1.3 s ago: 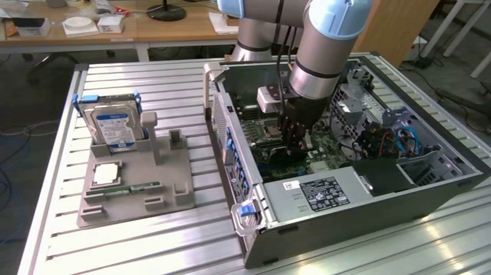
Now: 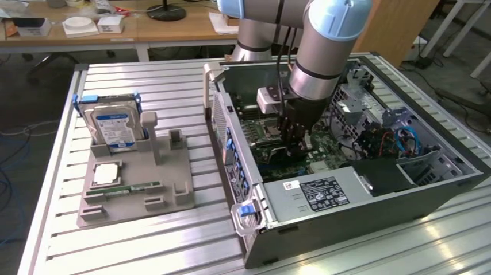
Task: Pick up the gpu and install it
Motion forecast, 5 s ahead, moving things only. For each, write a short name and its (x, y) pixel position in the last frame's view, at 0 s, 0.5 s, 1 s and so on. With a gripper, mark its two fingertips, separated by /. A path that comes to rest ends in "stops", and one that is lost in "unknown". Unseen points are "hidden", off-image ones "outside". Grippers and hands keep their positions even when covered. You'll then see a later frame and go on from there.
gripper: (283, 152)/(286, 160) (283, 150)/(287, 158) (284, 149)/(287, 157) (284, 147)/(288, 156) (285, 146)/(288, 154) (285, 144)/(289, 152) (285, 143)/(289, 151) stops

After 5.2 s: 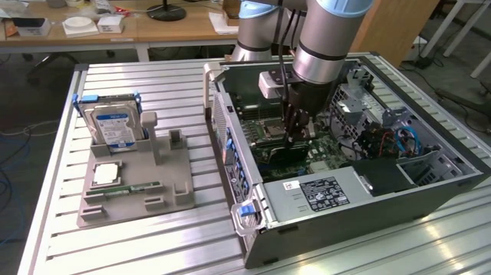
gripper: (287, 145)/(288, 147) (287, 146)/(287, 146) (288, 144)/(288, 144) (288, 144)/(288, 144) (288, 144)/(288, 144) (288, 144)/(288, 144) (285, 145)/(285, 145) (277, 146)/(277, 146) (271, 147)/(271, 147) (266, 148)/(266, 148) (265, 148)/(265, 148)

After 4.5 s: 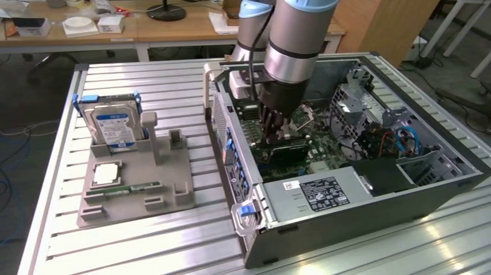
gripper: (266, 148)/(266, 148) (265, 148)/(265, 148) (266, 146)/(266, 146) (266, 143)/(266, 143) (266, 141)/(266, 141) (267, 140)/(267, 140) (266, 140)/(266, 140) (261, 141)/(261, 141) (255, 141)/(255, 141) (252, 141)/(252, 141) (251, 141)/(251, 141)

